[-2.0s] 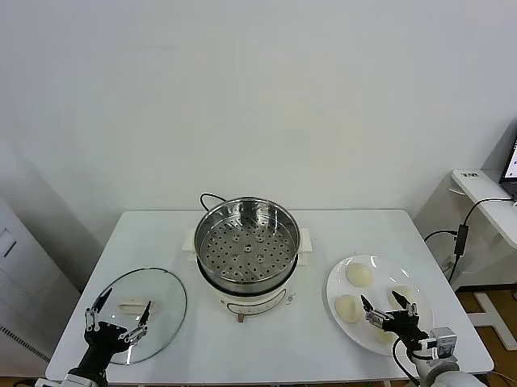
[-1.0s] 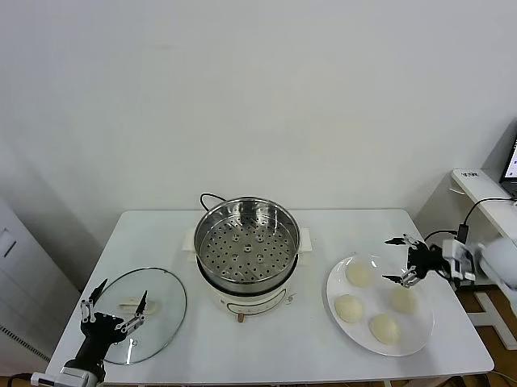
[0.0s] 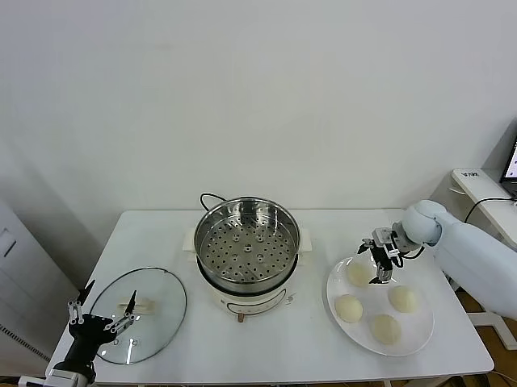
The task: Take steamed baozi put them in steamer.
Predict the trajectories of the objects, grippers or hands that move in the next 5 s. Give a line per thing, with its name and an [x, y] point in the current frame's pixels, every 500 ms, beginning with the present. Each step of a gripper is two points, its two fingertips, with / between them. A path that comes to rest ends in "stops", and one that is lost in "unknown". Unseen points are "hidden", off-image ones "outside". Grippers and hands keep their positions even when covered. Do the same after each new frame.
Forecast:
white baozi: [359, 274] [360, 274] [360, 273] [338, 227] [289, 215] [265, 215] [256, 221] [248, 228] stops
robot's left gripper: [96, 281]/[135, 290] [94, 281]/[134, 290] [91, 281]/[131, 290] [88, 278]/[128, 287] [83, 273]/[125, 283] [79, 275]/[121, 284] [79, 275]/[121, 284] [79, 274]/[121, 283] [81, 269]/[123, 279] [79, 272]/[122, 281] [79, 274]/[122, 283]
robot's right gripper: [357, 257]/[366, 284] [356, 263]/[364, 288] [359, 260]/[364, 273] [320, 204]/[329, 217] [267, 202]/[281, 210] [242, 222]/[257, 227] [233, 226]/[254, 231] [239, 198]/[263, 216] [313, 200]/[325, 226] [347, 257]/[359, 285] [345, 287]/[356, 317]

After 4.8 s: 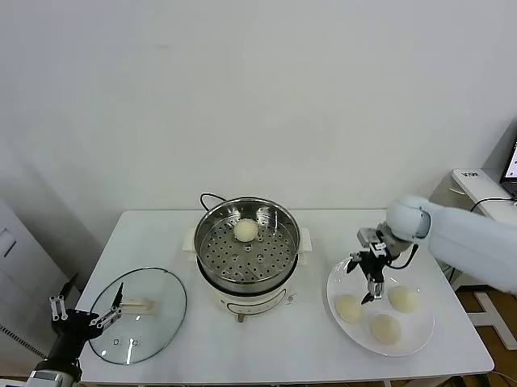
white baozi: [349, 308] [349, 306] [348, 303] [333, 267] [295, 236] [238, 248] [222, 252] stops
robot's right gripper: [347, 280]/[358, 309] [346, 293]/[355, 319] [349, 298]/[353, 312] [339, 245]/[343, 258] [283, 229]/[286, 242] [235, 245]/[237, 257] [224, 244]/[224, 263] [248, 216]/[250, 245] [333, 221]/[344, 250] [374, 280]/[390, 310] [376, 306]/[394, 337]

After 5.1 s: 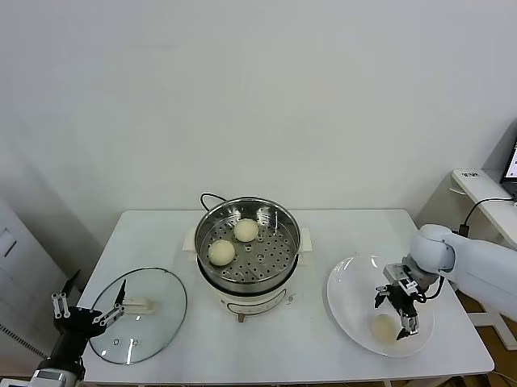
white baozi: [385, 328] [384, 327] [375, 296] [320, 232] [274, 246] [256, 264] [253, 266] stops
robot's left gripper: [81, 271]/[124, 280] [81, 273]/[124, 281] [77, 271]/[121, 280] [75, 272]/[119, 280] [67, 280]/[112, 287] [67, 279]/[111, 286] [69, 277]/[113, 284] [73, 270]/[117, 278] [74, 271]/[118, 279] [72, 274]/[116, 282] [73, 277]/[117, 285]
robot's right gripper: [377, 309]/[395, 340] [378, 314]/[390, 334] [368, 285]/[377, 300] [307, 212]/[317, 225] [259, 245]/[275, 251] [242, 266]/[263, 267] [242, 227]/[272, 239] [327, 207]/[345, 232] [385, 263]/[399, 291] [397, 283]/[410, 311] [399, 289]/[405, 302]

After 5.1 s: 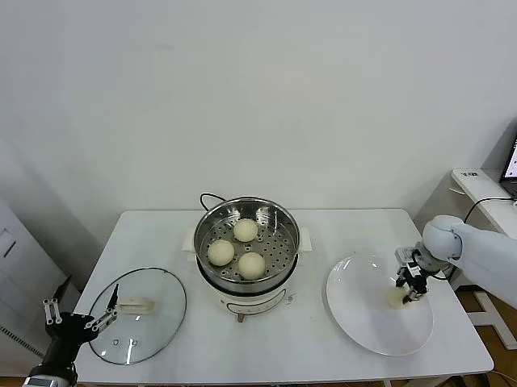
white baozi: [400, 297] [353, 230] [285, 216] [280, 234] [276, 240] stops
robot's left gripper: [73, 276]/[117, 284] [74, 272]/[118, 280] [72, 275]/[116, 282] [72, 274]/[116, 281] [72, 275]/[116, 282] [72, 270]/[116, 278] [75, 260]/[120, 268] [74, 260]/[120, 268] [76, 273]/[116, 287] [109, 300]/[129, 319] [123, 296]/[136, 315]
robot's right gripper: [395, 285]/[400, 297] [346, 219]/[348, 231] [283, 214]/[286, 226] [280, 230]/[283, 242] [274, 228]/[279, 248] [267, 192]/[267, 220] [322, 148]/[298, 161] [358, 217]/[330, 221] [388, 270]/[357, 269] [408, 296]/[374, 294] [417, 312]/[382, 311]

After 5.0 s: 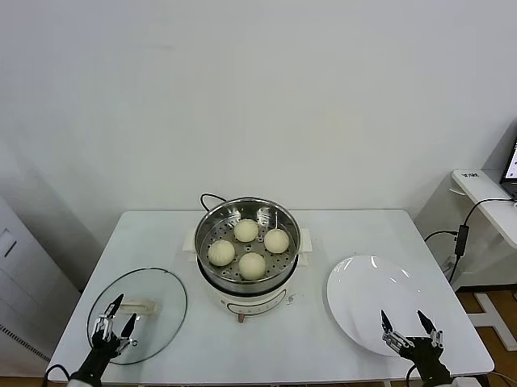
glass lid with cream handle: [138, 315] [138, 315] [136, 310] [134, 304] [126, 293] [122, 267] [159, 252] [219, 242] [244, 236] stops
robot's left gripper: [123, 296]/[136, 315] [126, 281]/[137, 300] [133, 284]/[137, 292] [136, 284]/[136, 285] [125, 272]/[126, 274] [109, 244]/[110, 245] [153, 225]/[154, 226] [217, 219]/[217, 220] [244, 211]/[244, 212] [246, 213]/[246, 215] [246, 215]/[246, 216]
robot's right gripper: [417, 312]/[382, 311] [422, 322]/[386, 320] [422, 326]/[386, 324] [421, 326]/[386, 324] [415, 318]/[380, 318] [415, 317]/[379, 317] [421, 322]/[384, 322] [427, 330]/[390, 329] [428, 335]/[391, 333] stops

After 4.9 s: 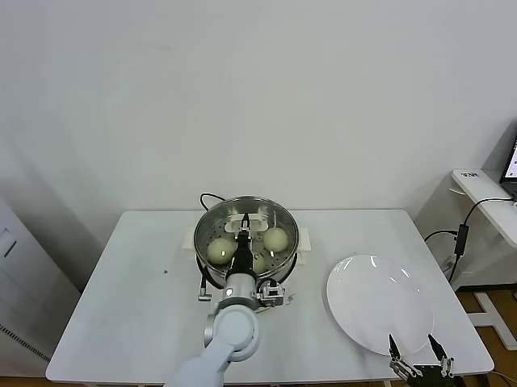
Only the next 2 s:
robot's left gripper: [245, 214]/[245, 215] [243, 217]/[245, 225] [219, 207]/[237, 228] [154, 208]/[189, 223] [122, 253]/[160, 261]
robot's right gripper: [428, 336]/[391, 334] [424, 332]/[387, 331] [411, 307]/[376, 308] [396, 277]/[363, 278] [389, 276]/[356, 278]

